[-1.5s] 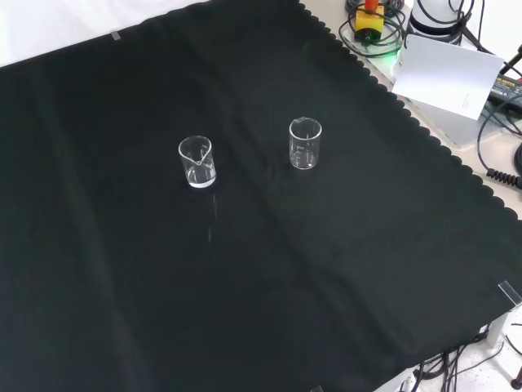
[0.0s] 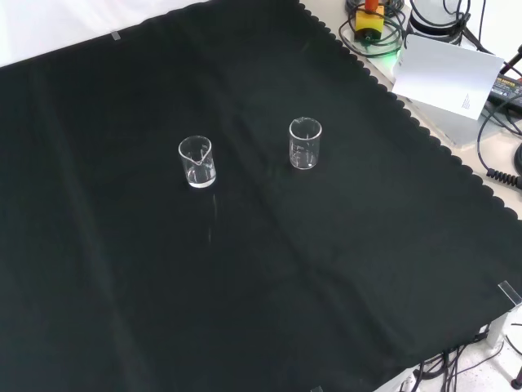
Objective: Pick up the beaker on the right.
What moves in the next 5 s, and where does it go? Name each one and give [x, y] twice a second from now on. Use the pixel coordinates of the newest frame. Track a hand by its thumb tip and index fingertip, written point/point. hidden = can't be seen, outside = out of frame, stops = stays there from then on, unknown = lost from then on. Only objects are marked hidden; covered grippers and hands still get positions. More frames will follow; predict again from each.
white robot hand: outside [232, 38]/[171, 20] [228, 58]/[167, 42] [219, 86]/[156, 73] [218, 107]/[154, 99] [221, 124]/[157, 123] [226, 138]/[161, 143] [222, 146]/[159, 153] [220, 152]/[160, 160] [220, 157]/[163, 166] [221, 161]/[166, 171]

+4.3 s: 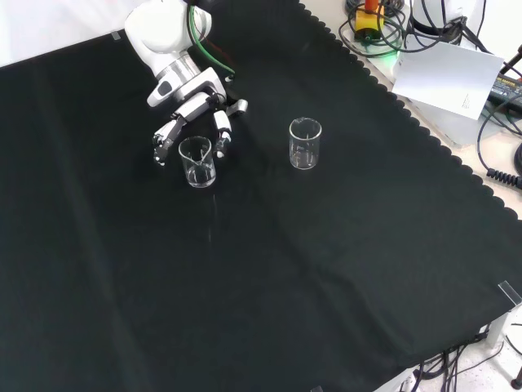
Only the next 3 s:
clear glass beaker: [197, 162] [197, 162] [197, 162] [198, 162] [198, 163] [201, 156] [194, 128]
white robot hand: [219, 156]/[161, 164] [221, 159]/[166, 169] [220, 163]/[167, 173] [219, 166]/[170, 176] [217, 168]/[177, 178] [222, 164]/[183, 168] [218, 138]/[173, 138]

